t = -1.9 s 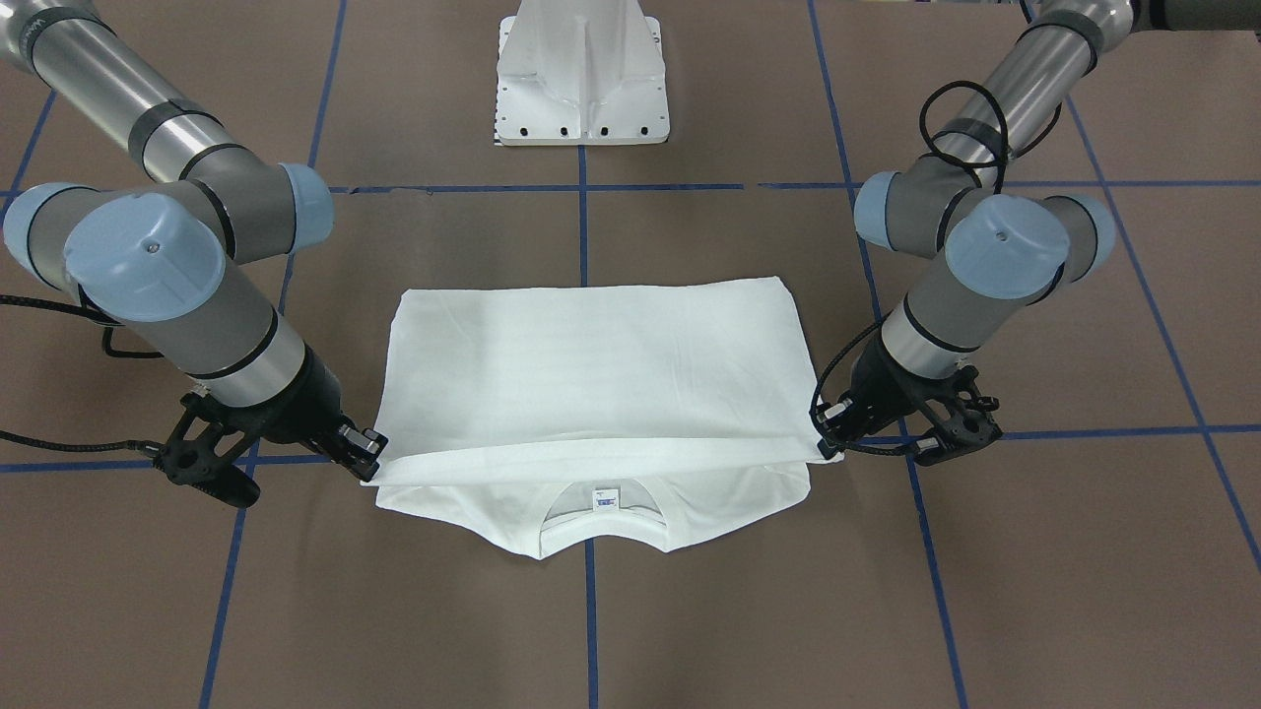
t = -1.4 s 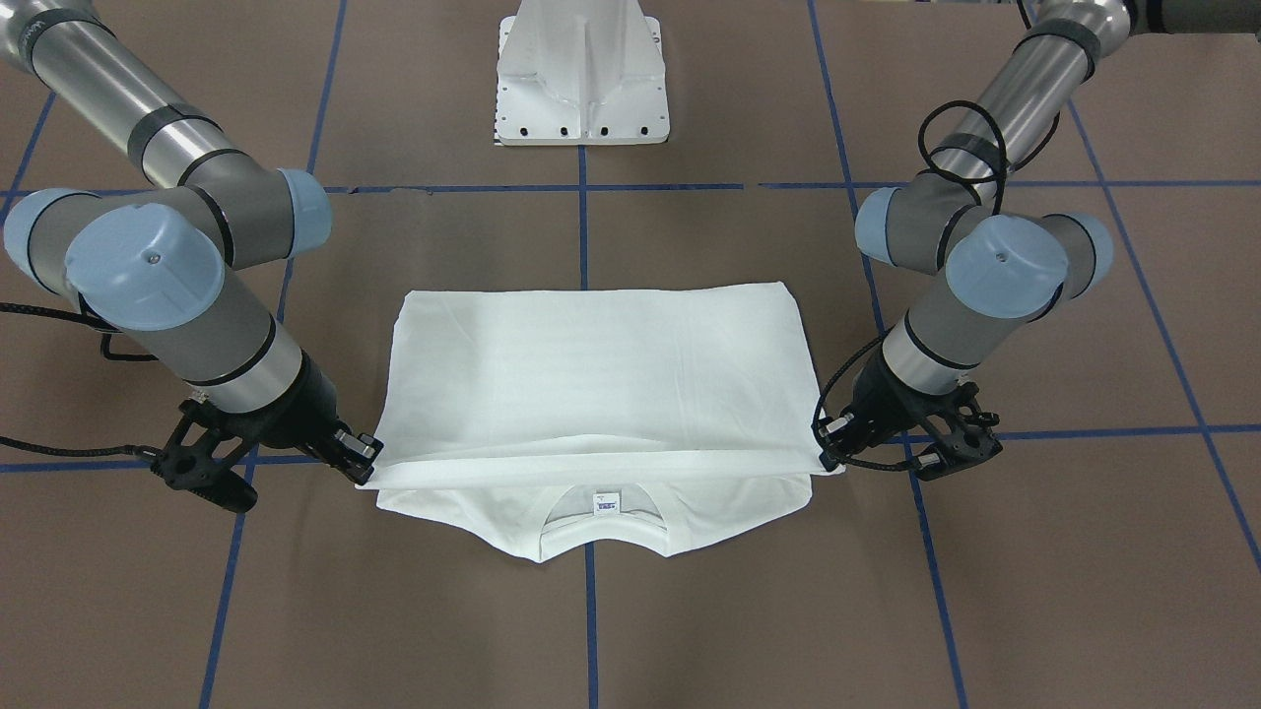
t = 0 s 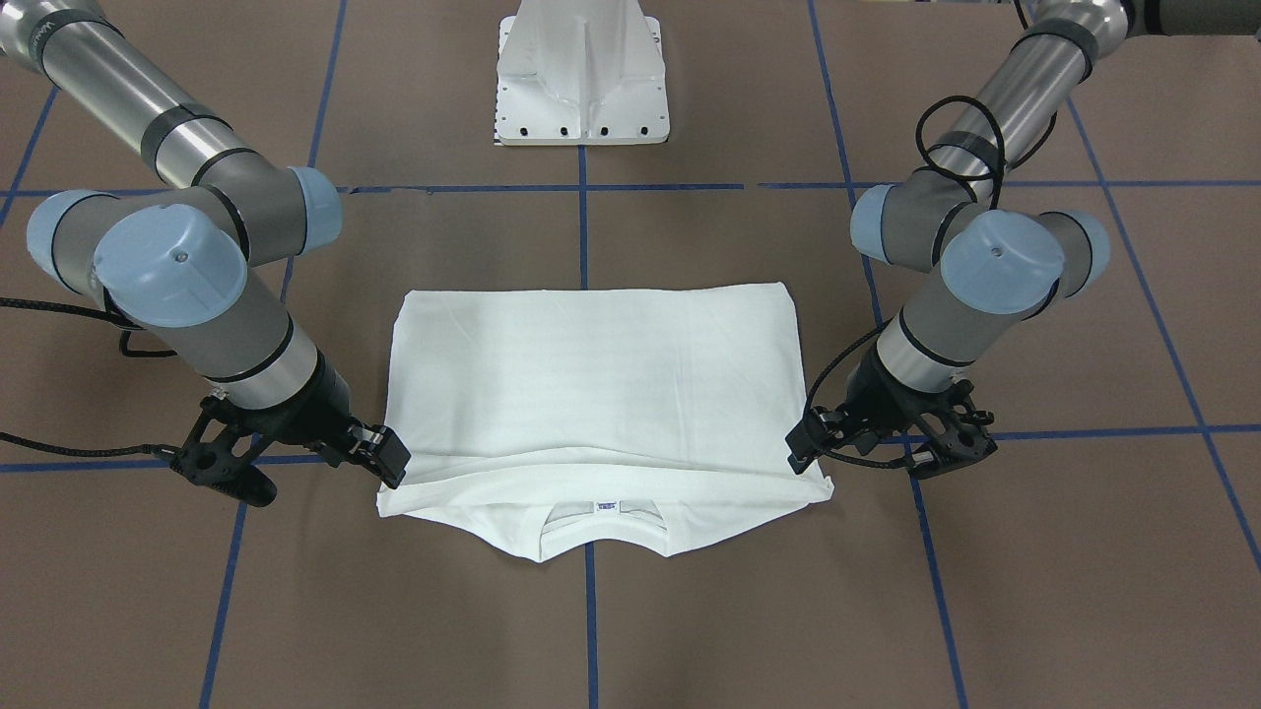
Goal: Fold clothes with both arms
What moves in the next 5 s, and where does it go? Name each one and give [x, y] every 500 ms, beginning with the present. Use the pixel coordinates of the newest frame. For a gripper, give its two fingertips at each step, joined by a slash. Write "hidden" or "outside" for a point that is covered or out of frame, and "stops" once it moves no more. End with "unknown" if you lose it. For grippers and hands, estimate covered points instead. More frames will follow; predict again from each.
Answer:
white T-shirt: [599, 412] [599, 412] [599, 412] [598, 411] [596, 410] [594, 408] [549, 362] [492, 303] [451, 259] stops
robot's left gripper: [856, 451]/[796, 467] [856, 449]/[796, 465] [855, 450]/[794, 464] [855, 451]/[794, 465] [857, 451]/[796, 465] [856, 451]/[794, 465] [858, 454]/[797, 469] [860, 457]/[798, 473] [855, 455]/[793, 469] [823, 425]/[760, 434] [735, 306]/[678, 311]
robot's right gripper: [395, 479]/[346, 462] [413, 399]/[348, 384] [421, 316]/[361, 304] [441, 305]/[382, 294] [444, 312]/[403, 304] [421, 309]/[418, 308] [369, 252]/[366, 252] [360, 138]/[357, 138] [393, 72]/[383, 70] [441, 144]/[386, 135] [444, 198]/[380, 196]

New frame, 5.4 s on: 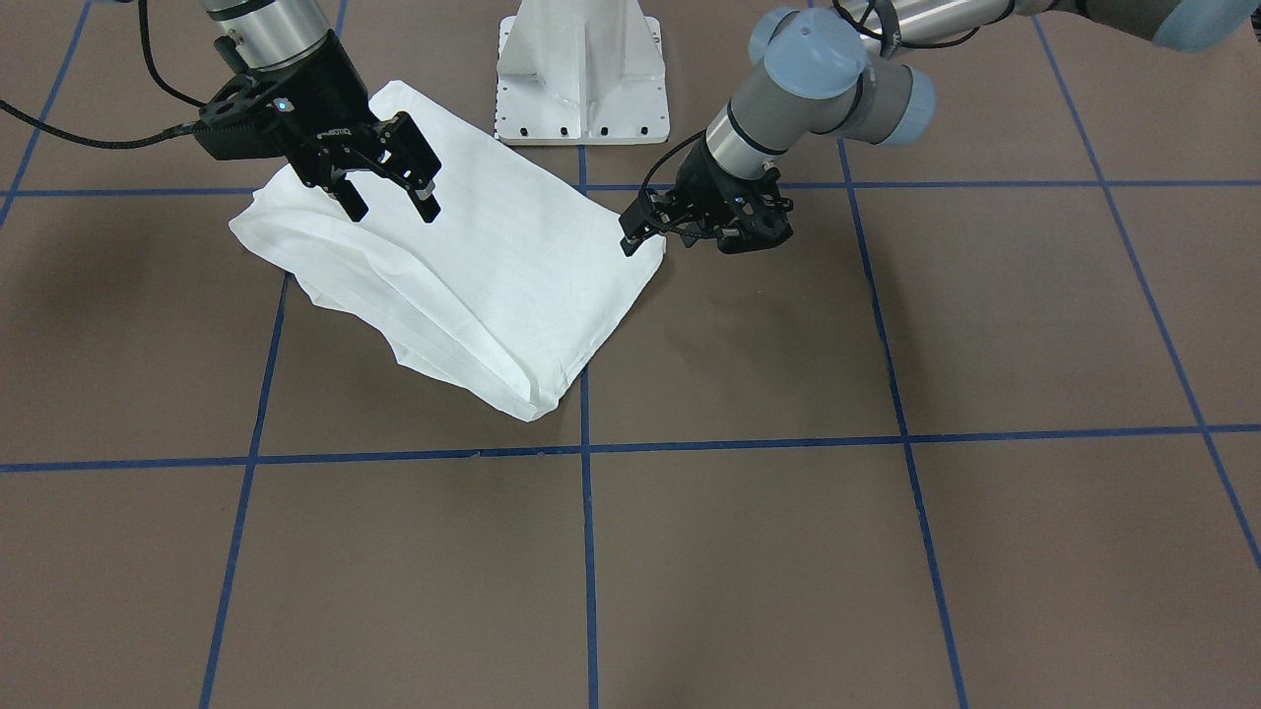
white T-shirt: [451, 256] [451, 256] [451, 256] [451, 256] [451, 256] [455, 260] [497, 300] [552, 360] [570, 400] [582, 422] [585, 423]
robot's left gripper: [682, 246]/[628, 253] [663, 224]/[610, 233] [663, 227]/[612, 238] [664, 240]/[618, 249] [651, 250]/[633, 254] [649, 256]/[647, 256] [696, 316]/[693, 317] [743, 440]/[741, 441] [720, 543]/[716, 544] [731, 570]/[702, 572] [803, 545]/[730, 547]
robot's right gripper: [432, 219]/[365, 219] [429, 227]/[362, 226] [429, 229]/[362, 228] [428, 230]/[361, 228] [427, 230]/[360, 229] [424, 232]/[357, 230] [421, 233]/[355, 231] [421, 238]/[355, 235] [421, 241]/[354, 237] [421, 251]/[355, 245] [436, 270]/[364, 270]

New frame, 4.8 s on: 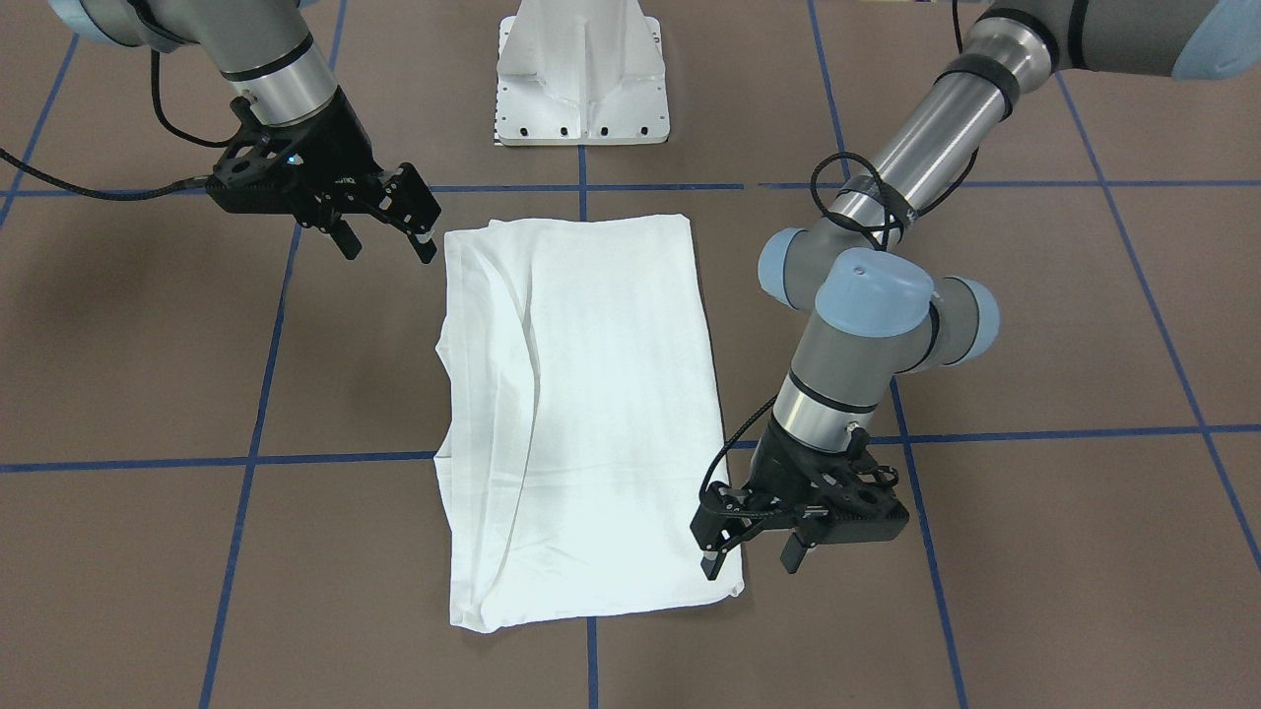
robot's left gripper: [778, 570]/[713, 574] [826, 485]/[756, 481] [834, 440]/[762, 437] [840, 437]/[769, 435] [840, 439]/[770, 436] [837, 439]/[766, 436] [835, 439]/[764, 436] [831, 438]/[760, 434] [823, 437]/[751, 432] [817, 435]/[745, 431] [813, 431]/[742, 426]
robot's right gripper: [429, 260]/[360, 257] [468, 291]/[394, 296] [516, 279]/[447, 290] [516, 267]/[458, 283] [505, 271]/[466, 284] [492, 276]/[484, 279] [491, 274]/[488, 275] [488, 274]/[488, 274] [455, 264]/[454, 264] [447, 258]/[438, 261] [473, 253]/[420, 268]

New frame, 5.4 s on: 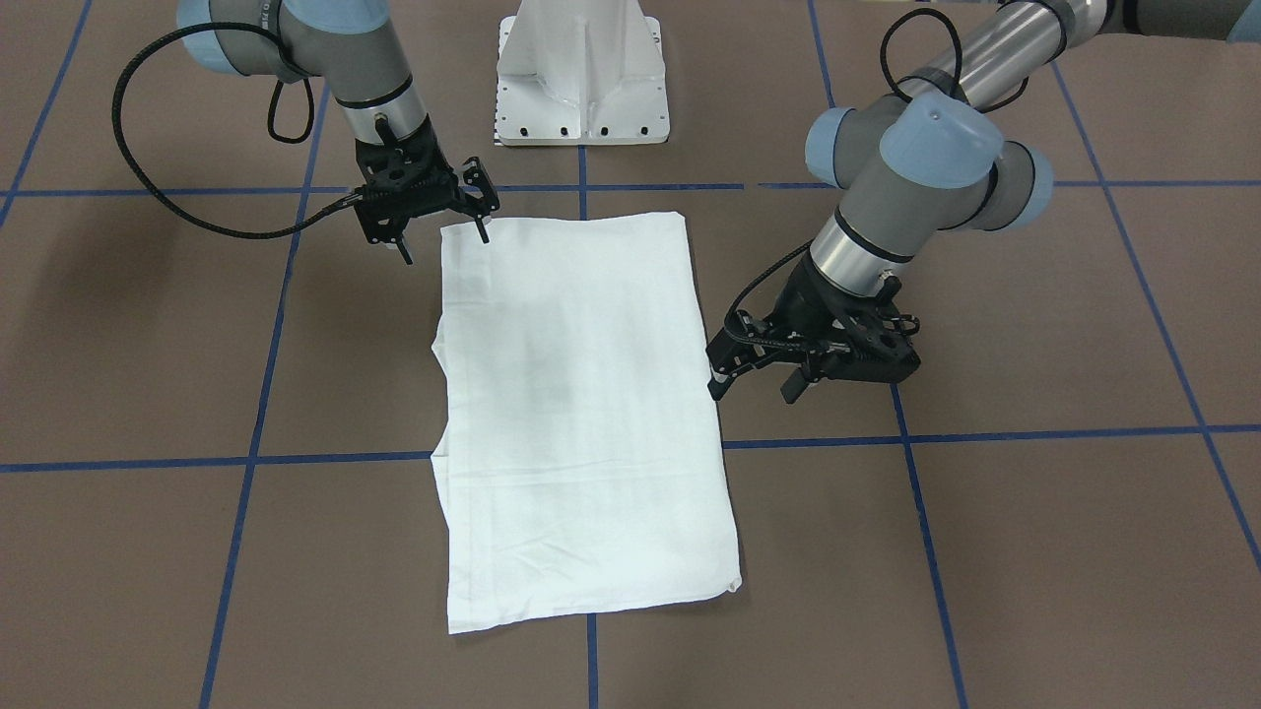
robot's left gripper: [784, 401]/[717, 396] [750, 300]/[693, 300] [714, 233]/[666, 241] [686, 214]/[642, 224] [684, 214]/[644, 224] [683, 219]/[646, 229] [682, 224]/[651, 232] [677, 227]/[655, 233] [672, 227]/[658, 231] stops
robot's right gripper: [483, 242]/[414, 261] [477, 230]/[407, 245] [473, 235]/[403, 247] [471, 237]/[401, 249] [469, 239]/[399, 250] [468, 241]/[397, 252] [467, 242]/[396, 253] [466, 243]/[395, 254] [465, 244]/[394, 254] [471, 242]/[403, 239] [491, 224]/[434, 201]

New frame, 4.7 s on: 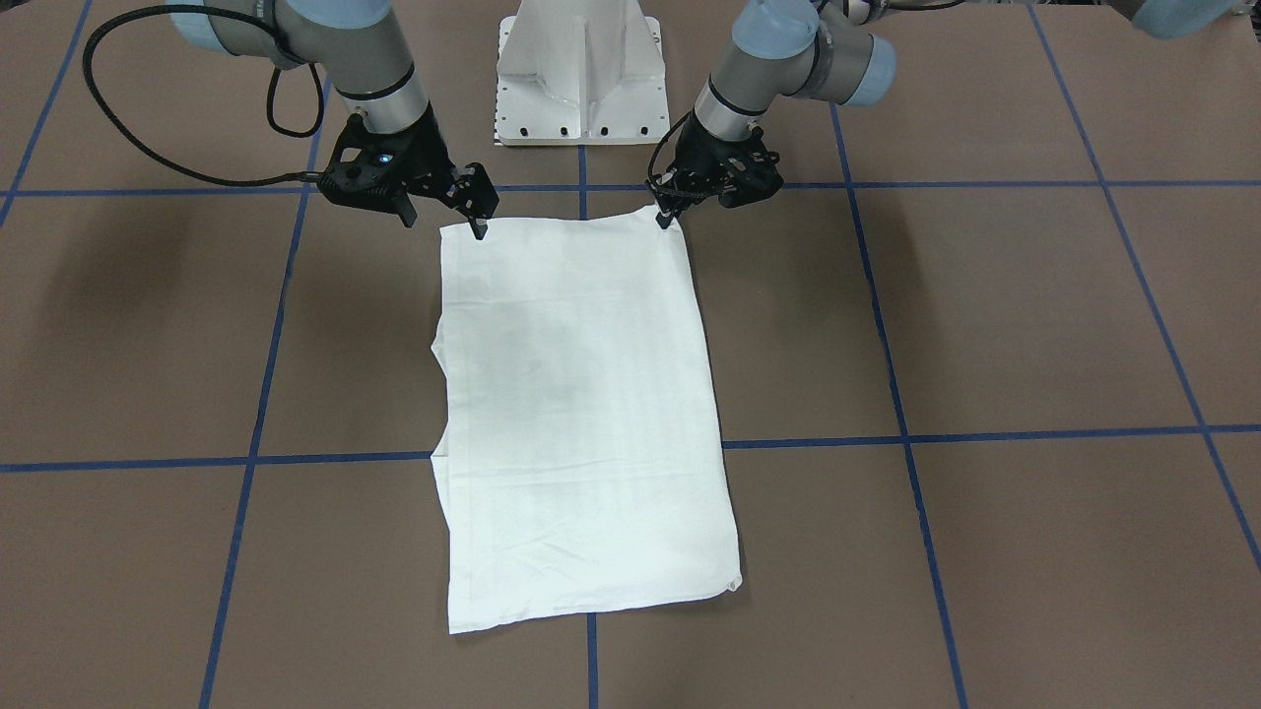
robot's right gripper: [480, 235]/[416, 224] [494, 220]/[441, 192] [504, 231]/[455, 201] [516, 237]/[467, 206] [514, 240]/[465, 209] [511, 236]/[463, 206] [511, 237]/[462, 207] [513, 244]/[464, 216] stops

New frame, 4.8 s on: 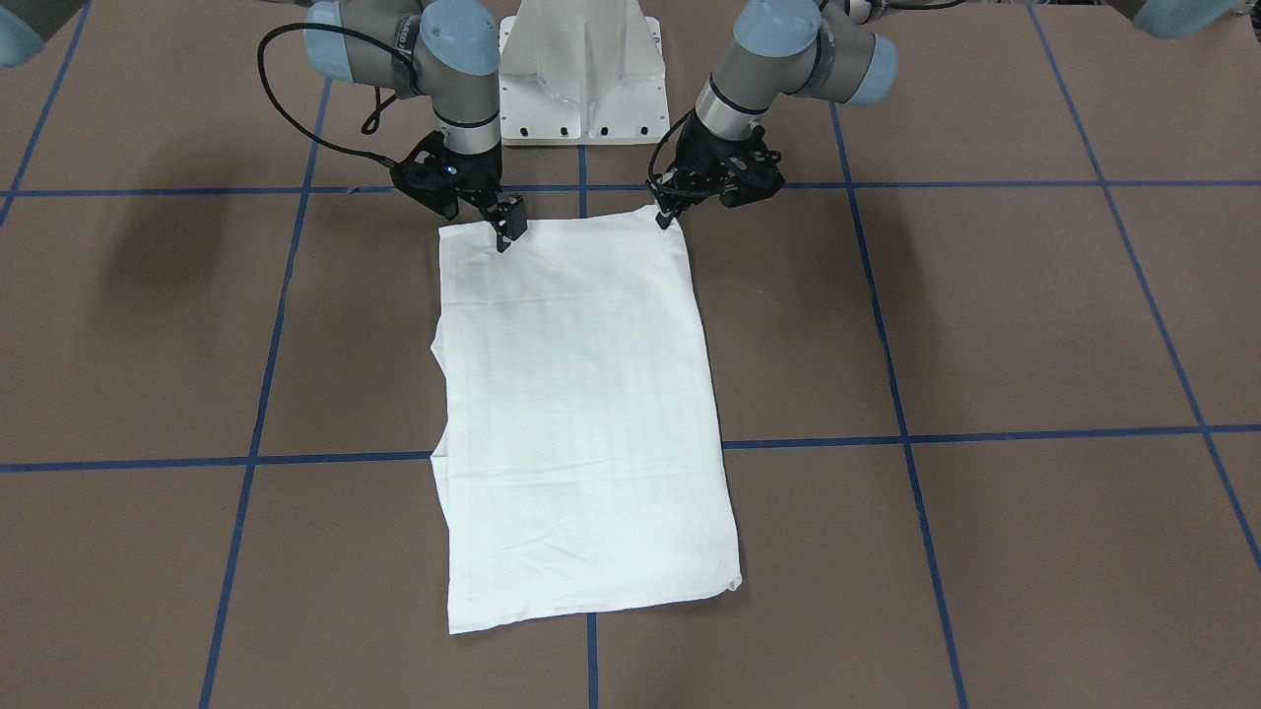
white T-shirt: [583, 421] [583, 421] [583, 421] [581, 420] [576, 418] [571, 415] [571, 412] [572, 402] [579, 331] [578, 305] [577, 282]
robot's left gripper: [663, 226]/[661, 227] [664, 227]/[662, 228] [664, 227]/[662, 228] [665, 228]/[662, 228] [665, 228]/[663, 229] [665, 228]/[662, 229] [664, 227]/[661, 228] [659, 211]/[656, 211] [646, 136]/[644, 136] [641, 83]/[639, 84] [646, 122]/[644, 122]
robot's right gripper: [503, 248]/[455, 219] [503, 245]/[463, 222] [503, 245]/[464, 222] [502, 244]/[474, 227] [502, 243]/[476, 228] [495, 239]/[486, 234] [500, 233]/[496, 232] [498, 223]/[495, 222] [508, 153]/[504, 152] [505, 101]/[502, 100] [490, 160]/[486, 159]

